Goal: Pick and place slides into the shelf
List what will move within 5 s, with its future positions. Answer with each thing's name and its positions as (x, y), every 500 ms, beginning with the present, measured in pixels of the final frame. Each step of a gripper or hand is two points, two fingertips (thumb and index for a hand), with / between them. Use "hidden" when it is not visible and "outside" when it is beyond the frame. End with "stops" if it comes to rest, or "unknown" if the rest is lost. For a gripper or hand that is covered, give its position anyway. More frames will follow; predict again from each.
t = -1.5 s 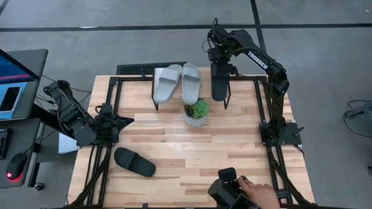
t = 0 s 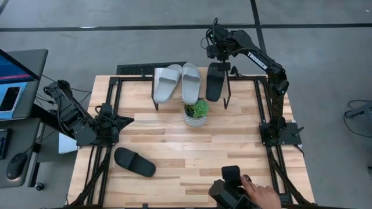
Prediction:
robot's left gripper: (134, 119)/(134, 119) (134, 117)/(134, 117) (133, 117)/(133, 117) (133, 114)/(133, 114) (134, 126)/(134, 126) (125, 128)/(125, 128) (108, 143)/(108, 143) (100, 152)/(100, 152) (149, 148)/(149, 148) (145, 146)/(145, 146) (141, 152)/(141, 152)
robot's right gripper: (220, 54)/(220, 52) (214, 60)/(214, 60) (208, 71)/(208, 71) (222, 101)/(222, 101) (220, 118)/(220, 118) (188, 108)/(188, 108) (201, 117)/(201, 117) (211, 128)/(211, 128) (215, 129)/(215, 129) (223, 132)/(223, 132) (226, 129)/(226, 129)

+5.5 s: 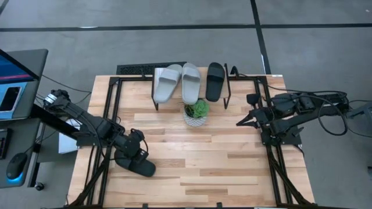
robot's left gripper: (142, 159)/(142, 159) (135, 162)/(135, 162) (130, 162)/(131, 163) (125, 160)/(127, 162) (121, 159)/(124, 161) (122, 159)/(124, 161) (132, 156)/(133, 159) (129, 146)/(129, 147) (119, 159)/(119, 159) (118, 165)/(121, 168) (120, 158)/(124, 162)
robot's right gripper: (236, 125)/(236, 125) (237, 122)/(237, 122) (237, 119)/(237, 119) (238, 119)/(238, 119) (235, 122)/(235, 122) (228, 127)/(228, 127) (214, 147)/(214, 147) (209, 148)/(209, 148) (212, 152)/(212, 152) (213, 154)/(213, 154) (214, 157)/(214, 157)

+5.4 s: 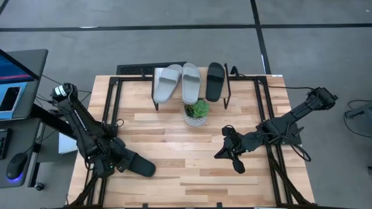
black slide sandal: (135, 162) (135, 162) (133, 164) (133, 164) (133, 165) (135, 166) (139, 169) (141, 170) (147, 173) (153, 168) (158, 163)
robot's left gripper: (121, 156)/(125, 160) (123, 159)/(128, 162) (118, 160)/(123, 163) (116, 159)/(121, 162) (120, 162)/(125, 164) (122, 163)/(127, 166) (124, 165)/(129, 167) (128, 166)/(132, 168) (137, 168)/(137, 168) (143, 165)/(143, 165) (148, 164)/(148, 164)
robot's right gripper: (215, 157)/(215, 157) (216, 159)/(216, 159) (216, 159)/(216, 159) (216, 159)/(216, 159) (216, 160)/(216, 160) (218, 162)/(218, 162) (218, 162)/(218, 162) (219, 164)/(219, 164) (219, 164)/(219, 164) (218, 161)/(218, 161) (211, 164)/(211, 161)

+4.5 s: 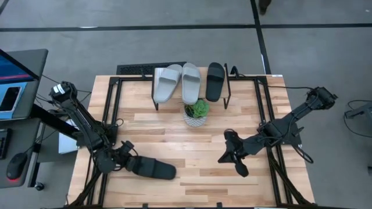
black slide sandal: (153, 168) (158, 163) (163, 159) (165, 158) (164, 160) (163, 162) (164, 161) (164, 160) (163, 162) (163, 137) (201, 93)
robot's left gripper: (143, 165)/(143, 165) (148, 164)/(148, 164) (153, 159)/(153, 159) (154, 156)/(154, 156) (152, 159)/(152, 159) (151, 161)/(151, 161) (152, 159)/(152, 159) (155, 155)/(155, 155) (155, 145)/(154, 147) (132, 117)/(132, 119) (140, 114)/(140, 115)
robot's right gripper: (218, 161)/(218, 161) (211, 164)/(211, 161) (212, 166)/(211, 159) (207, 167)/(207, 160) (191, 165)/(190, 159) (180, 170)/(179, 162) (175, 168)/(174, 161) (176, 168)/(176, 167) (176, 167)/(175, 166) (173, 153)/(173, 151) (205, 103)/(206, 102)

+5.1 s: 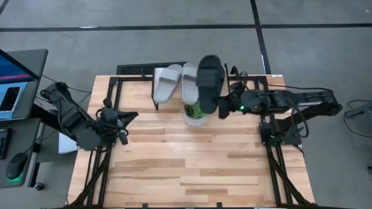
black slide sandal: (210, 84) (213, 73) (210, 73) (205, 74) (201, 76) stops
white slide sandal: (191, 84) (191, 84) (191, 84) (188, 84) (183, 84) stops
robot's left gripper: (138, 113)/(139, 113) (135, 107)/(135, 107) (124, 93)/(124, 93) (116, 86)/(116, 87) (114, 85)/(114, 85) (114, 86)/(115, 87) (115, 87)/(115, 88) (115, 87)/(115, 88) (108, 75)/(108, 75) (107, 67)/(107, 67) (116, 97)/(116, 97)
robot's right gripper: (212, 99)/(213, 98) (217, 81)/(218, 81) (213, 80)/(214, 81) (207, 82)/(208, 82) (202, 85)/(204, 86) (200, 87)/(206, 90) (206, 83)/(212, 87) (218, 69)/(220, 69) (228, 62)/(228, 62) (234, 56)/(234, 56) (230, 58)/(230, 58)

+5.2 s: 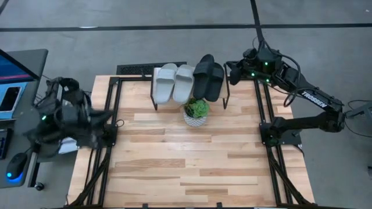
hand on the left: outside outside outside outside (117, 201)/(109, 188) (123, 199)/(114, 186) (128, 197)/(118, 183) (127, 196)/(117, 183) (126, 195)/(116, 182) (123, 194)/(113, 181) (115, 194)/(105, 180)
robot's left gripper: (117, 111)/(117, 111) (138, 135)/(138, 135) (153, 76)/(153, 76) (161, 50)/(161, 50) (162, 56)/(162, 56) (166, 62)/(166, 62) (165, 68)/(165, 68) (166, 64)/(166, 64) (165, 70)/(165, 70) (158, 70)/(158, 70) (155, 67)/(155, 67)
robot's right gripper: (227, 62)/(227, 62) (222, 69)/(222, 69) (221, 76)/(221, 76) (224, 72)/(224, 72) (232, 73)/(232, 73) (240, 68)/(240, 68) stops

